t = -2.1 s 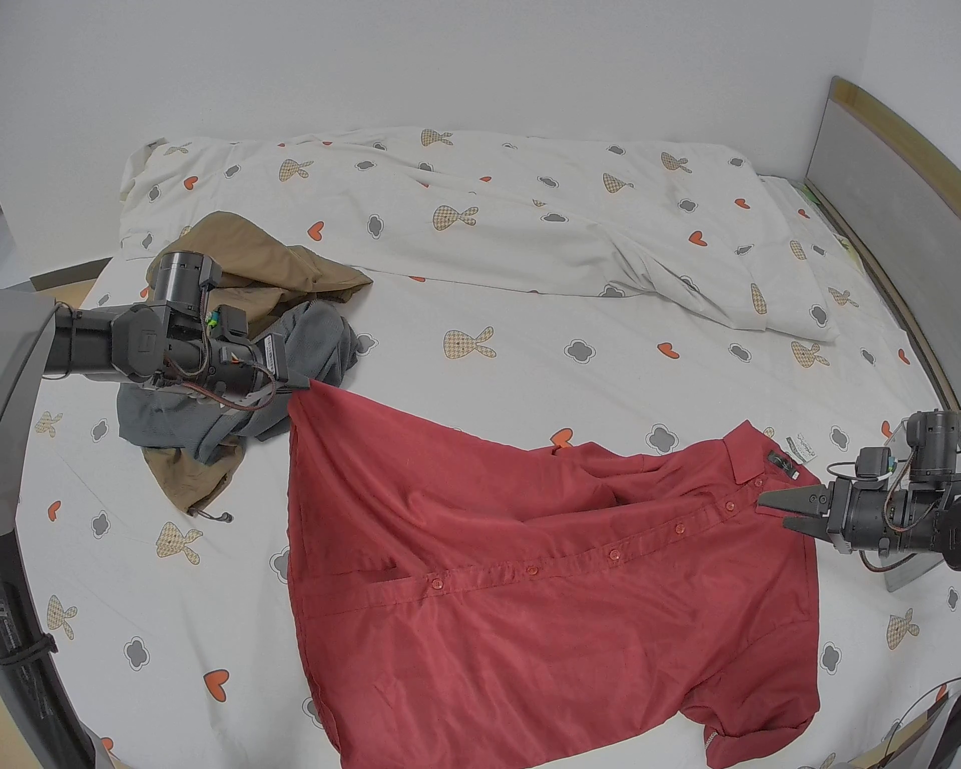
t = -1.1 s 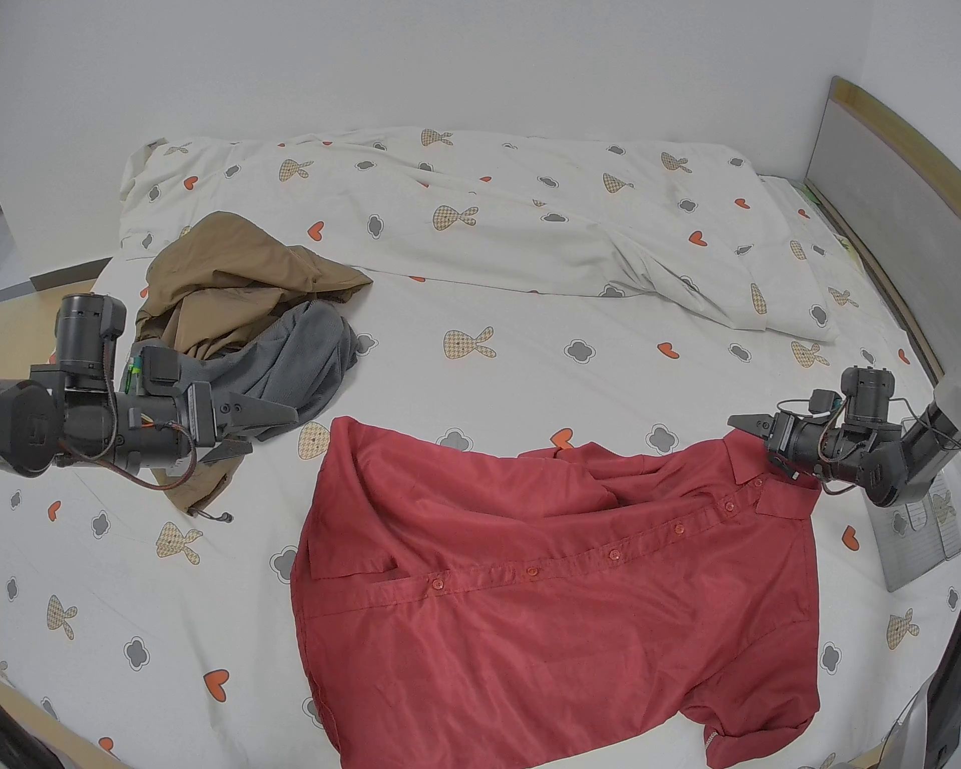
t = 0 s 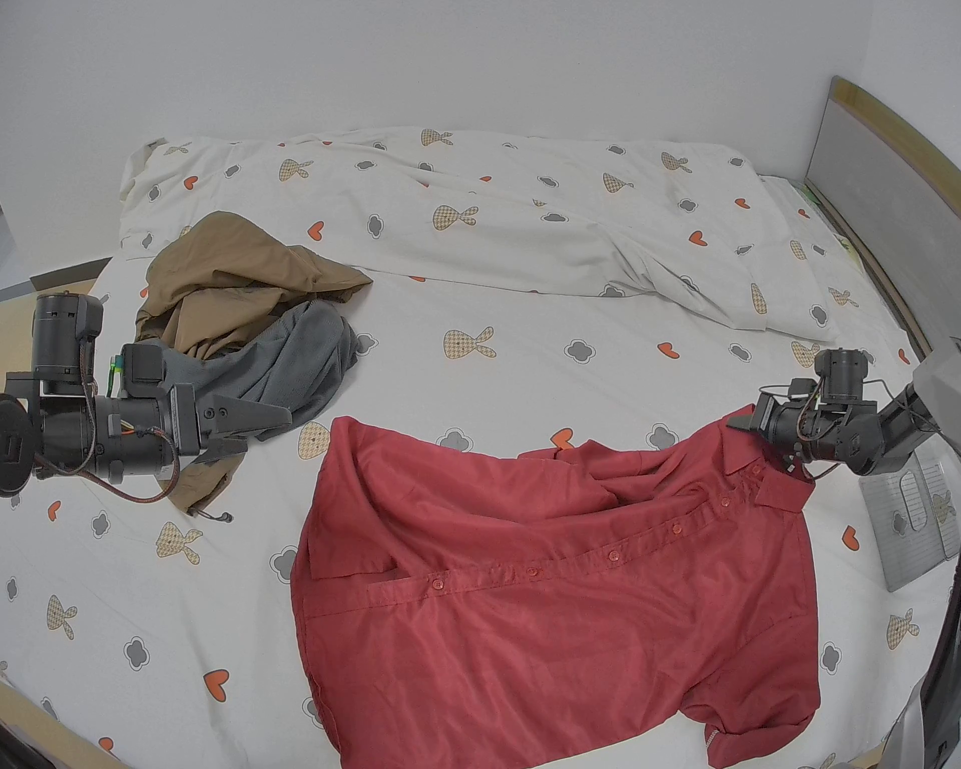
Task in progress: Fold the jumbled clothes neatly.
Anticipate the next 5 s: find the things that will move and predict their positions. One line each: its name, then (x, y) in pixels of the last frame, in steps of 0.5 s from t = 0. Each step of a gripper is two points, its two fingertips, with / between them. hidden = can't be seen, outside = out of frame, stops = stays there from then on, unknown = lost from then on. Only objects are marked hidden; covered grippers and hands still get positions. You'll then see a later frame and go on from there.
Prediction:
red button-up shirt: (553, 593) (579, 579) (587, 576) (586, 577) (586, 577) (586, 577) (581, 577) (572, 577) (556, 577) stops
robot's left gripper: (249, 441)/(290, 414) (252, 443)/(293, 417) (259, 452)/(301, 428) (292, 574)/(347, 579) (326, 648)/(390, 650) (344, 686)/(415, 689) (374, 683)/(429, 684) (367, 674)/(371, 674) (286, 631)/(289, 631) (284, 636)/(288, 636) (247, 615)/(313, 603)
robot's right gripper: (732, 415)/(734, 417) (832, 363)/(834, 366) (823, 386)/(837, 403) (844, 397)/(874, 429) (835, 430)/(860, 459) (829, 430)/(854, 457) (823, 434)/(848, 460) (818, 445)/(844, 470) (787, 480)/(814, 499) (767, 503)/(800, 517) (760, 538)/(801, 548)

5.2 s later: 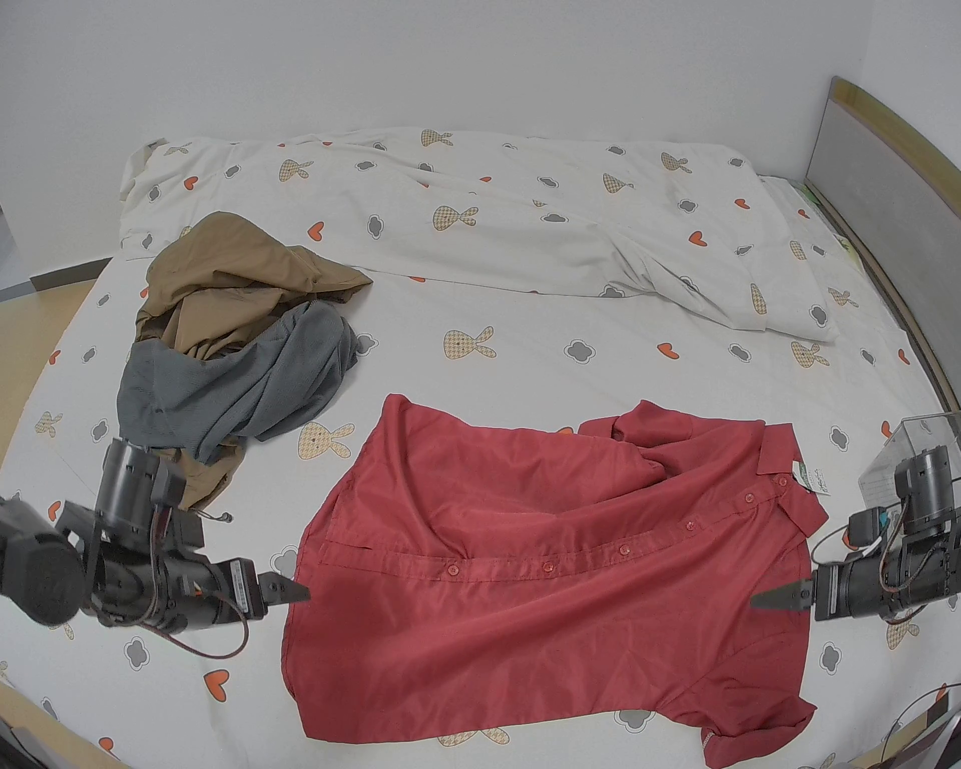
red button-up shirt: (556, 578) (556, 578) (556, 578) (556, 572) (554, 550) (553, 527) (554, 529) (556, 531) stops
robot's left gripper: (240, 606)/(310, 591) (250, 513)/(332, 473) (291, 550)/(376, 514) (304, 570)/(391, 538) (304, 574)/(391, 543) stops
robot's right gripper: (754, 594)/(800, 593) (756, 713)/(803, 672) (739, 749)/(795, 700) (740, 746)/(792, 689) (731, 736)/(783, 681) (726, 718)/(780, 665) (746, 703)/(752, 697) (744, 727)/(747, 723) (757, 739)/(760, 736) (733, 767)/(776, 722) (770, 687)/(826, 646)

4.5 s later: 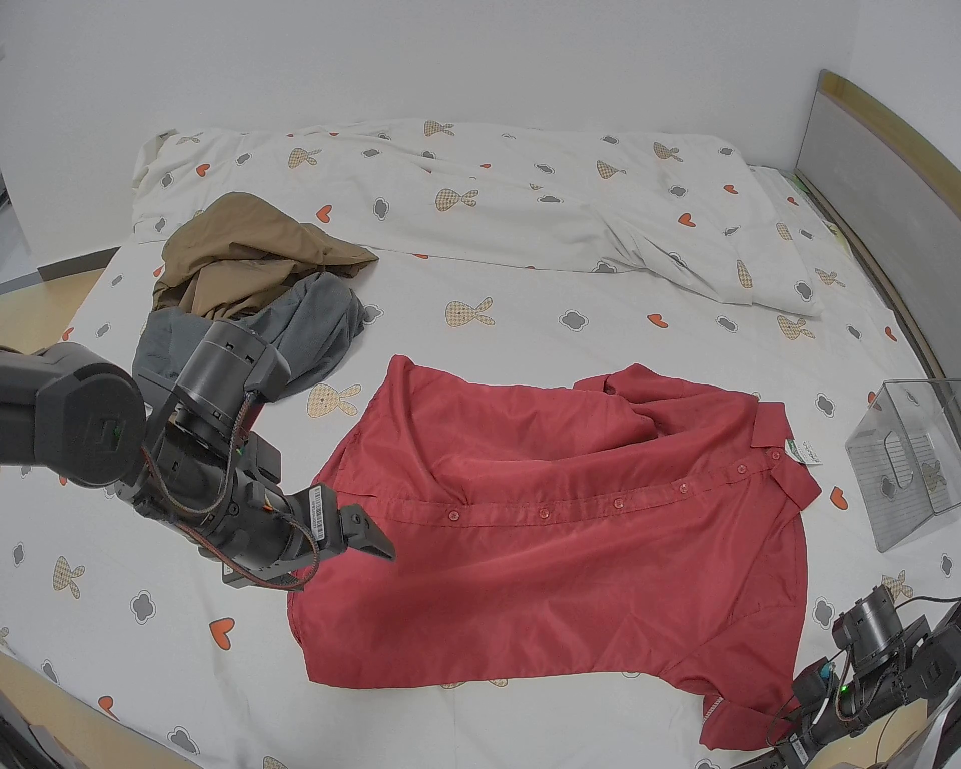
red button-up shirt: (559, 536) (559, 536) (559, 536) (559, 536) (559, 536) (559, 536) (559, 548) (561, 571) (562, 581) stops
robot's left gripper: (308, 580)/(394, 550) (309, 577)/(395, 547) (318, 554)/(401, 523) (346, 547)/(412, 512) (324, 546)/(375, 516) (324, 547)/(375, 518) (324, 550)/(376, 523) (325, 551)/(377, 524) (326, 553)/(378, 526) stops
robot's right gripper: (733, 767)/(776, 722) (770, 687)/(826, 646) (803, 521)/(854, 528) (741, 389)/(778, 425) (707, 340)/(739, 382) (698, 342)/(732, 379) (694, 344)/(730, 381) (699, 341)/(736, 379) (688, 356)/(726, 392) (659, 389)/(702, 418) (671, 410)/(677, 414)

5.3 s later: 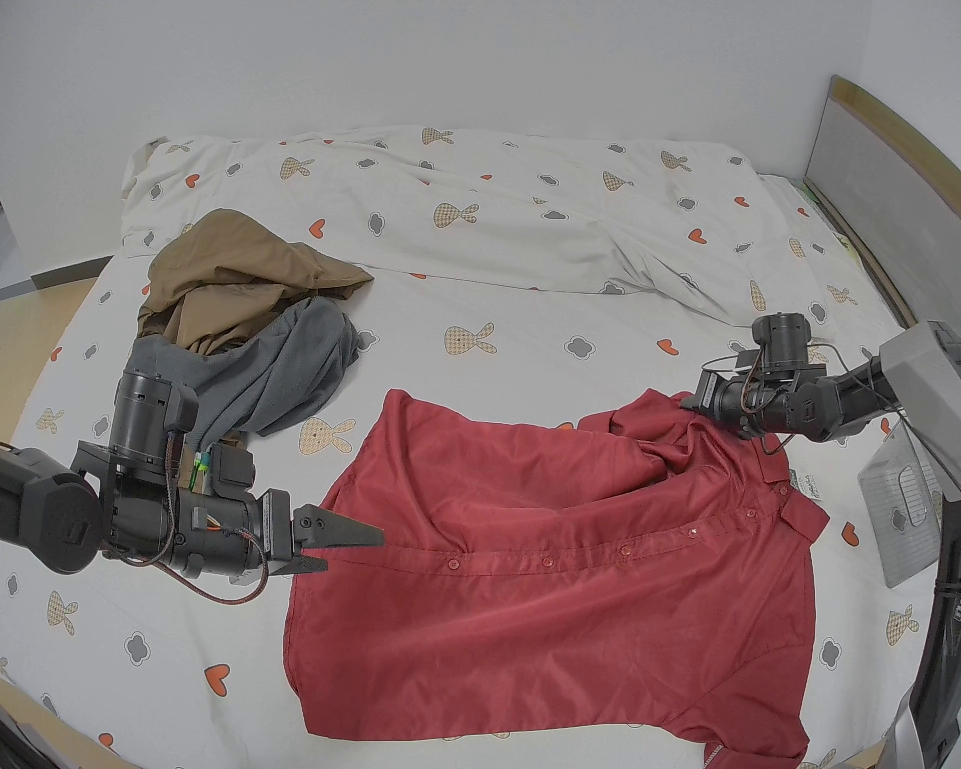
red button-up shirt: (562, 580) (566, 572) (565, 575) (565, 577) (565, 579) (564, 581) (563, 585) (559, 599) stops
robot's left gripper: (329, 559)/(382, 533) (331, 561)/(384, 536) (332, 562)/(386, 538) (335, 565)/(388, 542) (338, 566)/(391, 544) (339, 570)/(393, 549) (340, 571)/(393, 549) (341, 572)/(395, 551) stops
robot's right gripper: (685, 397)/(688, 398) (716, 355)/(719, 357) (704, 374)/(732, 389) (706, 457)/(757, 473) (701, 360)/(751, 379) (674, 381)/(725, 397) (702, 400)/(705, 401) (728, 507)/(731, 507) (703, 498)/(759, 502) (689, 412)/(747, 422) (704, 407)/(764, 418)

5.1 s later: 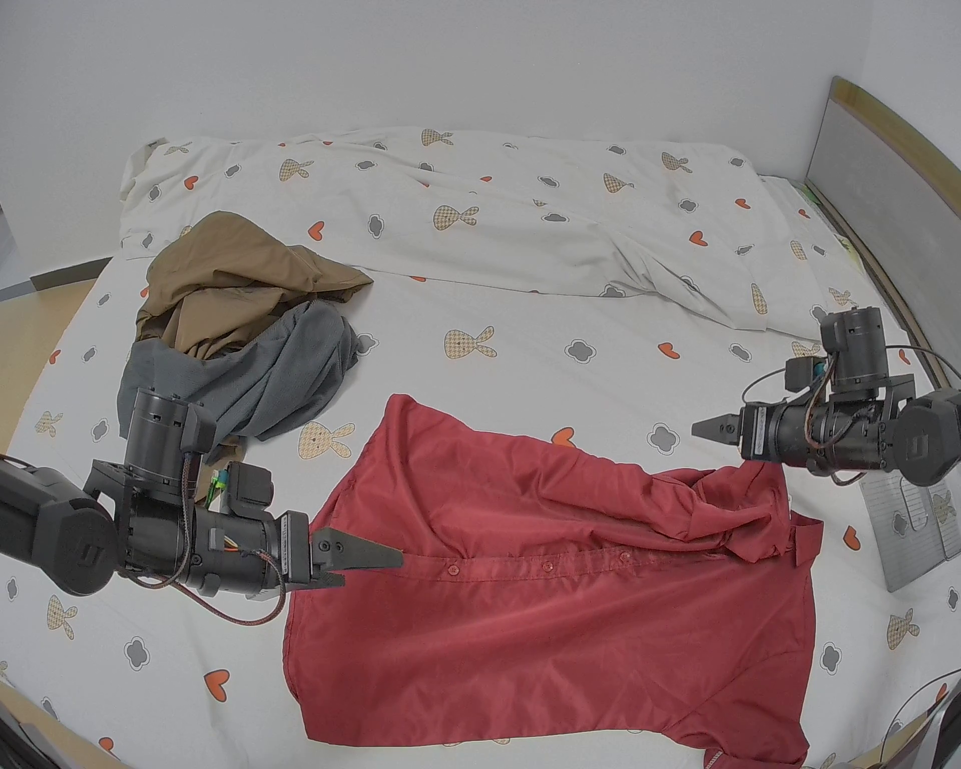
red button-up shirt: (560, 598) (559, 600) (558, 603) (557, 605) (557, 605) (557, 605) (558, 602) (565, 587) (570, 562) stops
robot's right gripper: (697, 423)/(756, 432) (660, 568)/(723, 565) (660, 562)/(723, 560) (706, 471)/(769, 472) (707, 488)/(767, 452) (703, 490)/(761, 457) (725, 480)/(728, 478) (729, 387)/(733, 386) (728, 296)/(732, 296) (717, 280)/(722, 280) (673, 305)/(735, 298)

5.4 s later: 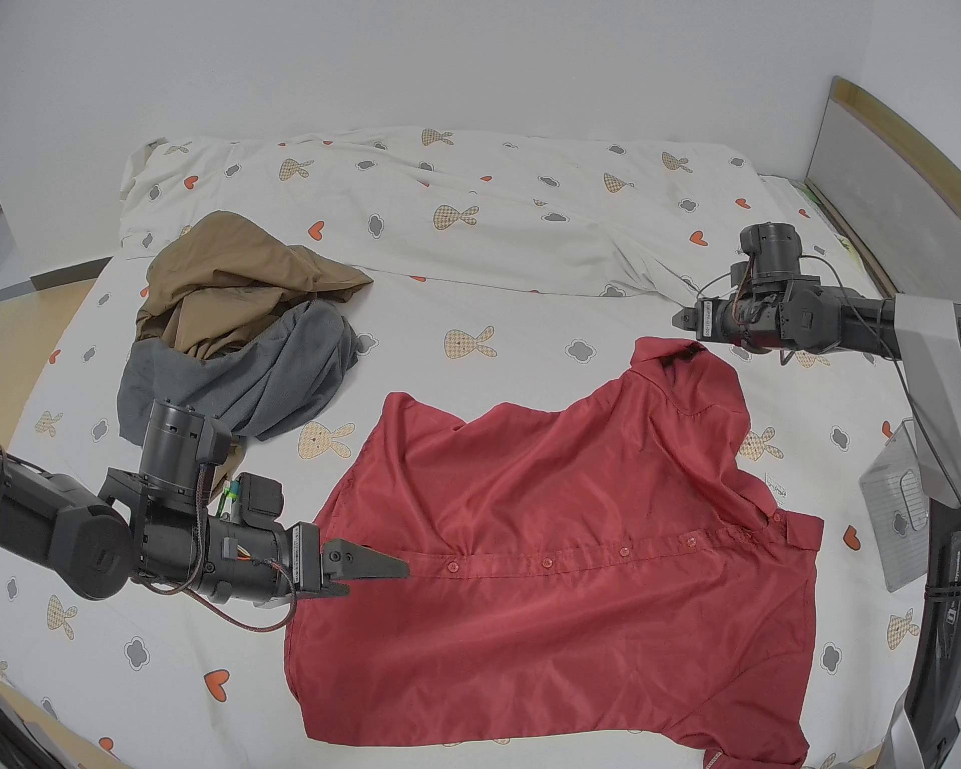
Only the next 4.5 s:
robot's right gripper: (682, 313)/(741, 320) (745, 357)/(781, 387) (738, 416)/(769, 445) (755, 439)/(778, 466) (749, 455)/(772, 478) (744, 474)/(749, 477) (776, 449)/(778, 451) (817, 432)/(819, 434) (828, 442)/(829, 443) (836, 409)/(859, 437)

